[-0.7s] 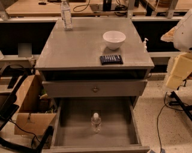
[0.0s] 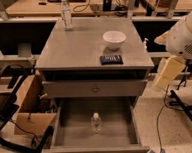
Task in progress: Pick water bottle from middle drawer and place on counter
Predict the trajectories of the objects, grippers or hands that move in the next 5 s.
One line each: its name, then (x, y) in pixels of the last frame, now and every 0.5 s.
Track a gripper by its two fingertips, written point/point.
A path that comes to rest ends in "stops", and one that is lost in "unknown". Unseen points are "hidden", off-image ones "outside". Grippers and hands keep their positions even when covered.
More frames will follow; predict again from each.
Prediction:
robot gripper: (156, 88)/(155, 41) (149, 98)/(153, 52) (142, 107)/(151, 63) (141, 104)/(154, 60) (136, 103)/(151, 61) (125, 112)/(141, 74) (118, 120)/(133, 86) (112, 127)/(127, 96) (108, 129)/(123, 100) (103, 130)/(117, 102) (95, 131)/(109, 104)

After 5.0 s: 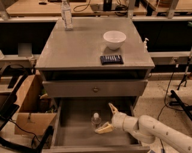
clear water bottle: (96, 123) (96, 123) (94, 124) (92, 121) (89, 112) (87, 98) (82, 63) (79, 35) (72, 25) (65, 28) (64, 32)
robot gripper: (95, 131)/(109, 104) (93, 132)/(105, 108) (90, 128)/(99, 112) (87, 122)/(93, 111) (85, 111)/(91, 101) (82, 96)/(88, 86) (74, 60)/(82, 50) (69, 26)/(78, 19) (63, 16)/(72, 10) (56, 20)/(65, 15) (56, 26)/(65, 20)

